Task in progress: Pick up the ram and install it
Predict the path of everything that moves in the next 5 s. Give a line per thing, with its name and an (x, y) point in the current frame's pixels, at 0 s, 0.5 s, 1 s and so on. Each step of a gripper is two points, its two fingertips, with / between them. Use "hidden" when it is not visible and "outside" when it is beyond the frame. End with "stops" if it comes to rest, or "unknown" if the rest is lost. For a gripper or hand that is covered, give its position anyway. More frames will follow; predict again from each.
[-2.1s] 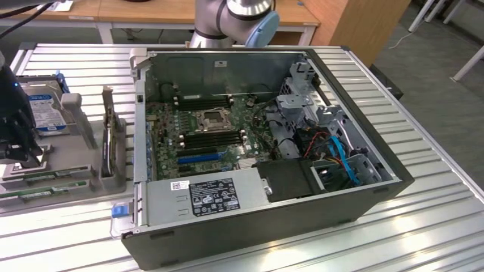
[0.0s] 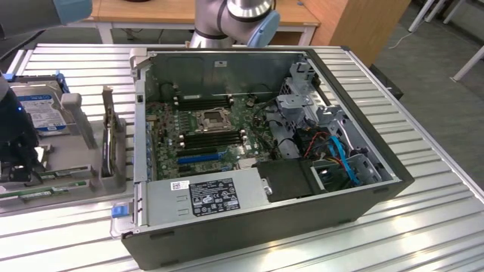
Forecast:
black robot gripper: (32, 185)/(36, 175) (34, 188)/(39, 178) (36, 191)/(41, 181) (40, 194)/(44, 184) (38, 196)/(42, 186) (33, 196)/(37, 187) stops

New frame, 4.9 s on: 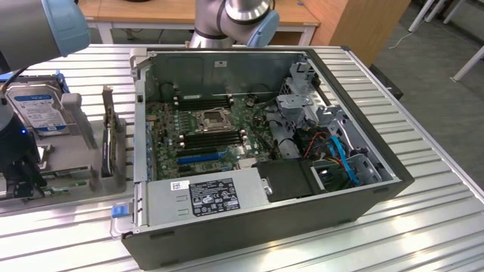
green RAM stick: (36, 193) (36, 193) (36, 193) (36, 193) (36, 192) (36, 192) (35, 191) (29, 185) (23, 179) (17, 173) (11, 164)
black robot gripper: (35, 198)/(39, 188) (35, 197)/(38, 189) (35, 196)/(37, 190) (35, 194)/(36, 191) (35, 194)/(36, 191) (34, 194)/(36, 191) (33, 192)/(35, 189) (27, 187)/(29, 184) (21, 182)/(23, 178) (15, 175)/(17, 172) (9, 165)/(10, 162)

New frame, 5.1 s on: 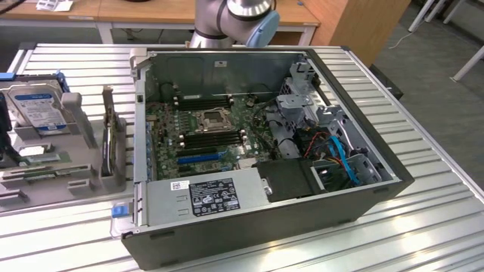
green RAM stick: (10, 162) (5, 153) (2, 142) (0, 131) (0, 122) (0, 114) (5, 114) (10, 113) (21, 112) (40, 111) (59, 111)
black robot gripper: (8, 163)/(9, 160) (2, 154)/(3, 151) outside outside outside outside outside outside (12, 114)/(14, 111) (31, 113)/(33, 110) (50, 112)/(52, 109)

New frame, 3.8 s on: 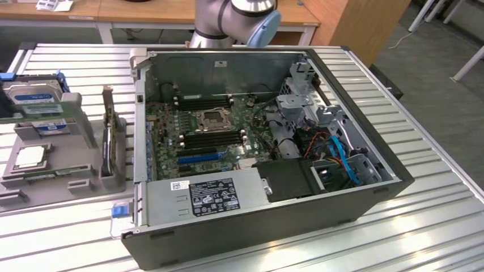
green RAM stick: (14, 113) (32, 112) (51, 111) (70, 110) (89, 109) (106, 108) (121, 107) (137, 106) (153, 104) (168, 103) (182, 103)
black robot gripper: (4, 114)/(6, 111) (23, 113)/(25, 110) (43, 112)/(45, 109) (62, 111)/(64, 108) (81, 110)/(83, 107) (99, 109)/(100, 106) (115, 108)/(117, 105) (132, 107)/(133, 104) (148, 106)/(149, 103) (164, 105)/(165, 102) (179, 104)/(179, 101)

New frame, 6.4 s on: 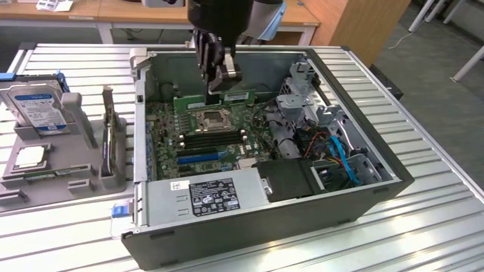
green RAM stick: (214, 100) (213, 98) (212, 93) (211, 87) (211, 85) (212, 84) (214, 84) (216, 83) (218, 82) (219, 81) (220, 79)
black robot gripper: (213, 102)/(213, 99) (212, 99)/(212, 96) (211, 94)/(210, 91) (209, 87)/(209, 84) (209, 85)/(209, 82) (210, 84)/(209, 81) (212, 83)/(211, 80) (213, 83)/(213, 80) (215, 82)/(215, 79) stops

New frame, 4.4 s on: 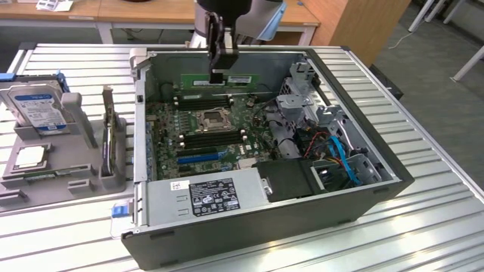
green RAM stick: (219, 82) (220, 80) (221, 79) (221, 79) (221, 79) (221, 80) (220, 82) (220, 84) (220, 86) (219, 91) (219, 94)
black robot gripper: (216, 82)/(216, 79) (217, 80)/(217, 77) (218, 79)/(218, 76) (218, 79)/(218, 76) (218, 79)/(218, 76) (218, 80)/(218, 77) (217, 81)/(217, 78) (217, 83)/(217, 80) (217, 86)/(217, 83) (216, 90)/(216, 87) (216, 93)/(216, 90)

